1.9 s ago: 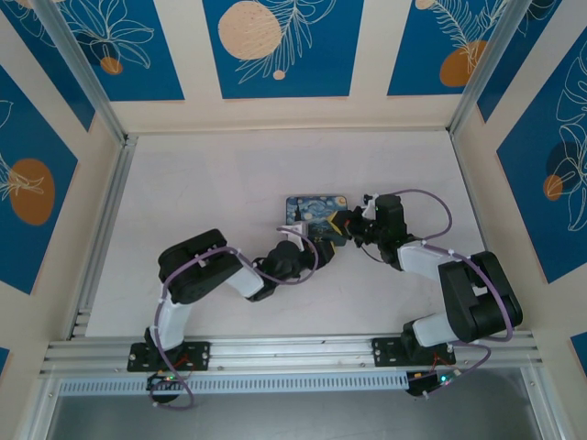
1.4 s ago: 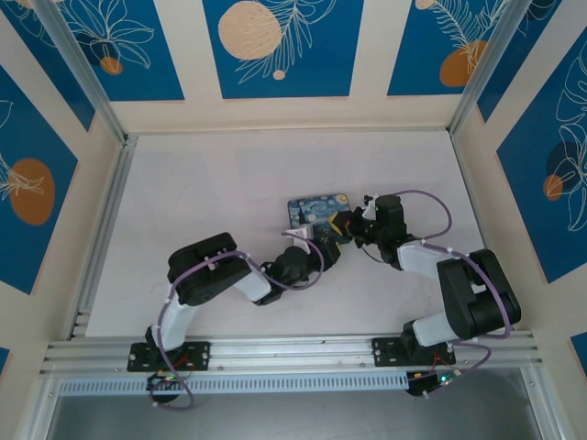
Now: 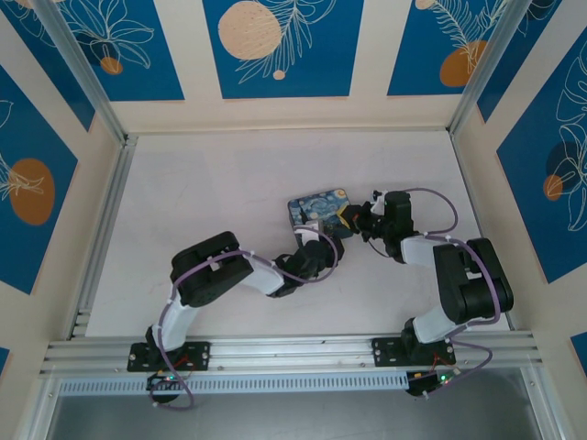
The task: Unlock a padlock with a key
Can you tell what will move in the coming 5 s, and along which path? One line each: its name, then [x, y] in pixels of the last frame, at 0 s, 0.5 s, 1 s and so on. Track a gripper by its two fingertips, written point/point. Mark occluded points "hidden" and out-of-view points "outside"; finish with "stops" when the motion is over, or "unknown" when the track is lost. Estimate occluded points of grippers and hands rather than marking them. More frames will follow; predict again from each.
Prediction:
Starry Night patterned tin box: [320, 218] [319, 217] [312, 215] [300, 217] [305, 222] stops
small silver key: [336, 214] [335, 213] [332, 209] [327, 253] [327, 250] [327, 243] [322, 242] [318, 242] [320, 240] [321, 236] [318, 232]
robot's left gripper: [329, 241]/[338, 240] [330, 239]/[332, 238] [313, 237]/[313, 237] [301, 230]/[302, 230] [309, 234]/[309, 233] [307, 229]/[307, 228] [303, 226]/[304, 225] stops
robot's right gripper: [343, 211]/[343, 211] [343, 210]/[343, 210] [340, 205]/[340, 205] [332, 249]/[332, 249] [334, 246]/[334, 246] [334, 240]/[334, 240] [329, 239]/[329, 239] [326, 238]/[326, 238] [328, 236]/[328, 236] [331, 234]/[331, 234] [322, 232]/[322, 232]

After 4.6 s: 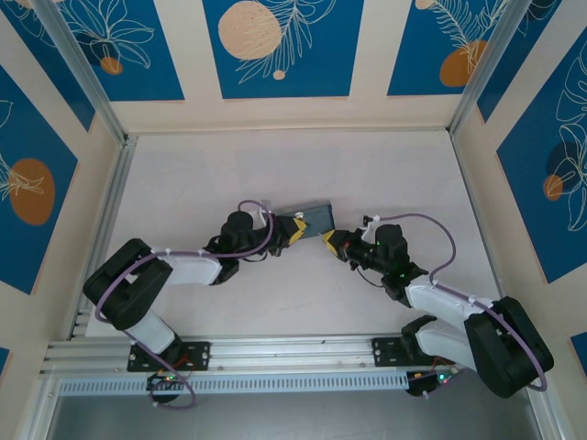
Starry Night patterned tin box: [304, 221] [304, 221] [304, 221] [304, 220] [304, 220] [303, 220] [303, 219] [302, 219] [301, 217] [297, 214] [294, 211]
small silver key: [321, 235] [316, 230] [312, 227] [317, 228] [317, 231] [313, 230] [312, 228] [312, 228] [310, 226] [307, 223] [304, 219]
robot's right gripper: [329, 233]/[329, 233] [322, 232]/[322, 232] [321, 225]/[321, 225] [326, 226]/[326, 226] [326, 231]/[326, 231] [322, 227]/[322, 227] [320, 226]/[320, 226] [320, 226]/[320, 226] [320, 223]/[320, 223] [313, 221]/[313, 221] [313, 218]/[313, 218]

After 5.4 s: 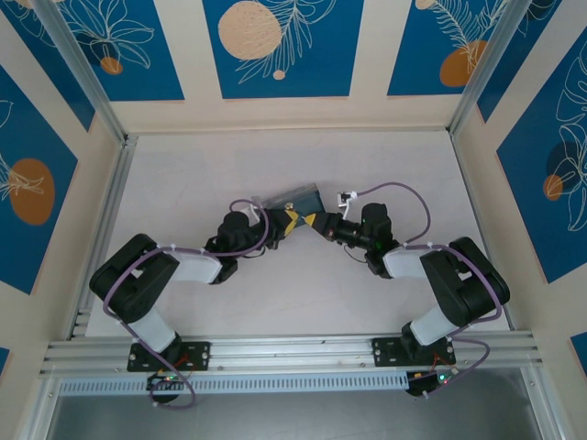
Starry Night patterned tin box: [293, 210] [292, 208] [290, 206] [288, 206] [285, 205] [275, 218] [266, 231] [266, 231] [264, 221] [260, 213] [259, 212]
small padlock: [295, 214] [294, 216] [293, 216] [291, 214] [290, 213] hidden hidden hidden [278, 238] [271, 234] [270, 233]
small silver key: [303, 217] [301, 218] [299, 217] [298, 215] [296, 212] [291, 211] [297, 213] [313, 215] [313, 218] [290, 201] [275, 194]
robot's left gripper: [295, 214]/[295, 214] [295, 214]/[295, 214] [292, 215]/[292, 215] [291, 212]/[291, 211] [288, 211]/[288, 211] [300, 221]/[300, 221] [301, 227]/[301, 227] [283, 260]/[298, 250] [268, 261]/[287, 249] [236, 253]/[255, 242] [252, 253]/[273, 248]
robot's right gripper: [310, 215]/[310, 215] [309, 212]/[309, 212] [304, 213]/[304, 213] [303, 209]/[303, 209] [299, 208]/[299, 208] [299, 205]/[299, 205] [299, 205]/[299, 205] [320, 212]/[320, 212] [323, 215]/[323, 215] [295, 197]/[295, 197] [280, 187]/[280, 187]

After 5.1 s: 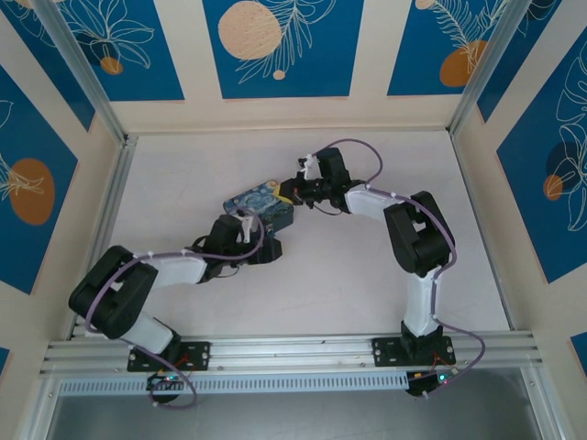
Starry Night patterned tin box: [259, 212] [260, 207] [260, 203] [261, 202] [261, 201] [261, 200] [261, 199] [261, 199] [261, 197] [261, 203] [259, 213]
small silver key: [272, 193] [271, 198] [269, 196] [269, 196] [269, 195] [270, 194] [270, 194] [270, 194] [270, 194] [273, 199] [286, 238]
robot's left gripper: [258, 248]/[280, 245] [254, 234]/[278, 237] [262, 227]/[285, 230] [266, 221]/[285, 217] [265, 219]/[280, 212] [264, 221]/[277, 213] [266, 219]/[278, 211] [266, 219]/[272, 214] [268, 216]/[269, 215] [266, 221]/[266, 221] [262, 225]/[262, 225]
robot's right gripper: [278, 191]/[278, 191] [276, 197]/[276, 197] [274, 195]/[274, 195] [274, 193]/[274, 193] [274, 193]/[274, 193] [274, 192]/[274, 192] [274, 192]/[274, 192] [274, 192]/[274, 192] [274, 191]/[274, 191] [280, 197]/[280, 197] [294, 236]/[294, 236]

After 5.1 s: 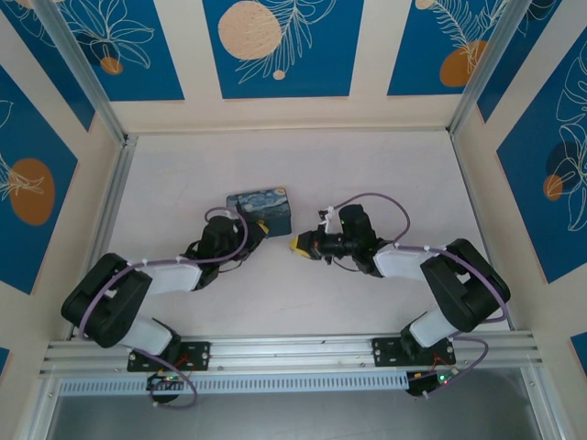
small silver key: [289, 246] [282, 244] [275, 242] [270, 240] [268, 237] [266, 234] [265, 234] [267, 237] [272, 238] [277, 240] [281, 240]
robot's right gripper: [294, 241]/[294, 241] [286, 241]/[286, 241] [281, 240]/[281, 240] [276, 236]/[276, 236] [276, 235]/[276, 235] [273, 230]/[273, 230] [271, 232]/[271, 232] [278, 234]/[278, 234] [288, 237]/[288, 237] stops

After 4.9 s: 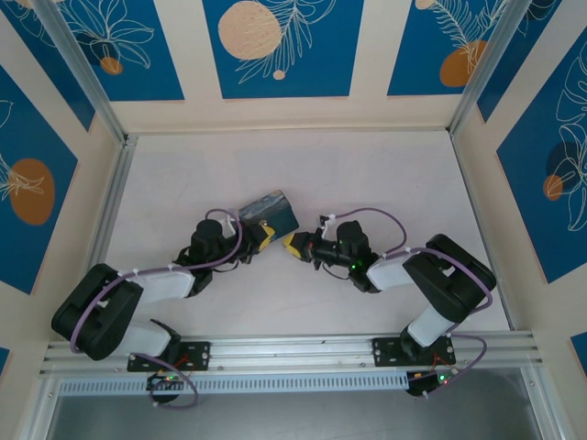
Starry Night patterned tin box: [267, 218] [267, 218] [265, 216] [265, 215] [261, 211] [258, 209] [258, 210] [257, 211] [255, 210] [253, 208] [251, 202]
small padlock: [271, 230] [271, 230] [269, 226] [269, 223] [264, 219] [262, 218] [261, 219] [261, 219] [258, 218] [257, 216] [255, 212]
small silver key: [282, 241] [278, 238] [276, 233] [275, 229] [272, 224] [269, 222] [269, 222] [268, 222] [266, 220] [265, 217] [263, 214]
robot's left gripper: [269, 228]/[269, 228] [269, 228]/[269, 228] [268, 224]/[269, 224] [267, 220]/[267, 220] [263, 215]/[263, 215] [262, 217]/[262, 217] [261, 217]/[261, 217] [260, 216]/[260, 216] [258, 216]/[258, 216] [257, 213]/[257, 212] [255, 209]/[255, 209]
robot's right gripper: [288, 236]/[288, 236] [286, 234]/[286, 234] [284, 230]/[284, 230] [283, 225]/[283, 225] [279, 218]/[279, 218] [278, 219]/[278, 219] [276, 217]/[276, 217] [275, 218]/[275, 218] [272, 217]/[272, 217] [271, 213]/[271, 213] [269, 208]/[269, 208]

